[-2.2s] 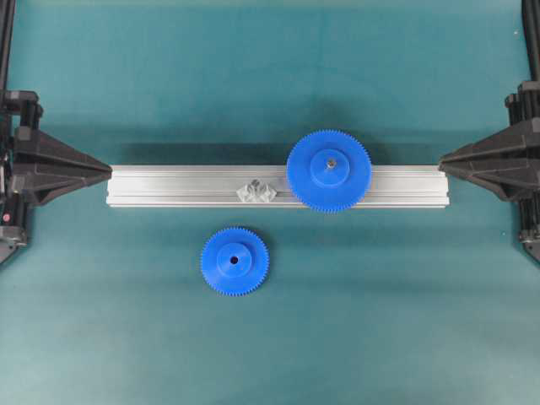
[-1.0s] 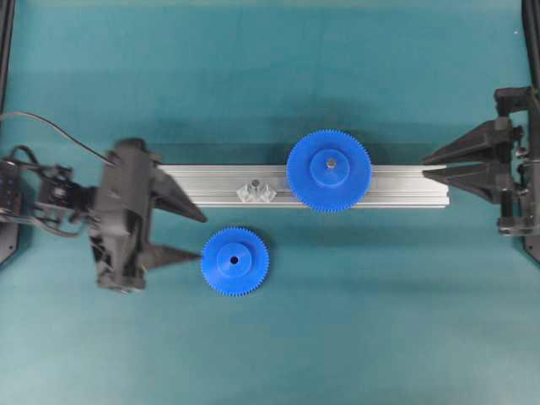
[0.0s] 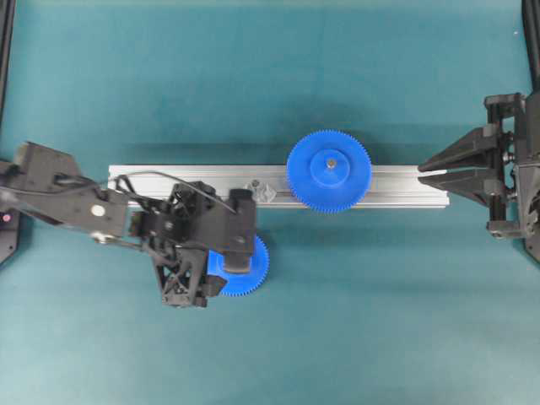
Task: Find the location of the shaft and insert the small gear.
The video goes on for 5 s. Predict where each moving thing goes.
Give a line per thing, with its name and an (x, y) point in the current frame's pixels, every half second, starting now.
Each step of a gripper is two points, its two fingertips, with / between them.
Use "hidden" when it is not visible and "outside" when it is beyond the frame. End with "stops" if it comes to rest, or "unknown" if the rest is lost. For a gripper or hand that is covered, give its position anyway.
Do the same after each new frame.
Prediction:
small blue gear: (235, 262) (235, 262) (235, 262) (235, 262) (235, 262) (235, 262) (232, 261) (234, 251) (241, 220) (244, 189) (249, 184)
left gripper: (233, 238)/(228, 282) (235, 240)/(231, 283) (236, 239)/(232, 281) (237, 239)/(233, 280) (239, 242)/(235, 280) (238, 244)/(234, 279) (235, 245)/(231, 278) (236, 235)/(233, 267) (243, 203)/(240, 236) (245, 173)/(243, 205) (250, 168)/(248, 200)

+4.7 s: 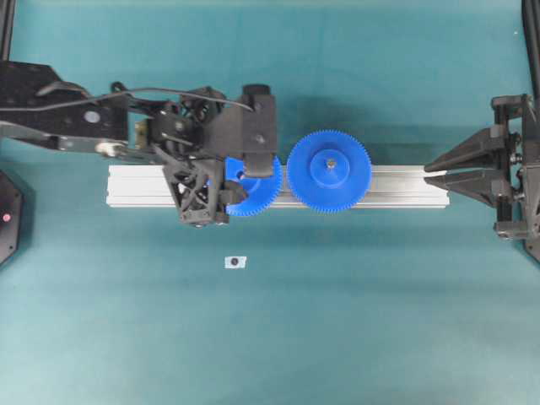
small blue gear: (246, 181) (251, 186) (256, 185) stops
left gripper: (246, 165)/(245, 197) (251, 170)/(250, 202) (257, 168)/(255, 200) (259, 168)/(257, 200) (259, 167)/(258, 200) (259, 167)/(258, 194) (260, 167)/(259, 184) (260, 167)/(259, 175) (257, 169)/(256, 175) (240, 171)/(240, 175) (218, 170)/(218, 174)
right gripper: (424, 168)/(424, 179) (424, 169)/(424, 180) (427, 168)/(427, 179) (428, 168)/(428, 179) (428, 168)/(428, 179) (428, 168)/(428, 179) (429, 167)/(429, 178) (430, 167)/(430, 178) (431, 167)/(431, 178) (431, 162)/(431, 179) (431, 155)/(431, 182)

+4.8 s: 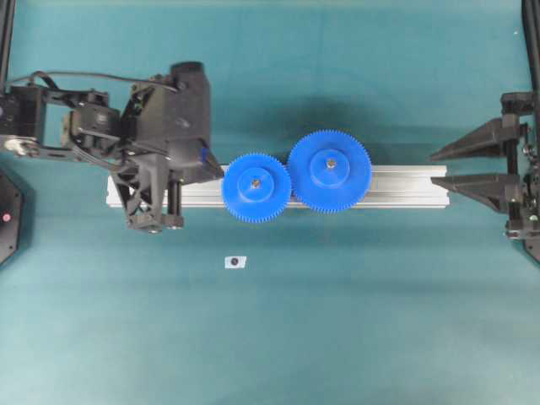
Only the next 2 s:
left gripper: (224, 171)/(224, 175) (211, 169)/(211, 173) (198, 167)/(198, 171) (186, 166)/(186, 170) (174, 166)/(174, 170)
right gripper: (430, 157)/(430, 180) (432, 153)/(432, 185) (433, 149)/(433, 190) (434, 145)/(434, 193) (434, 141)/(434, 194)

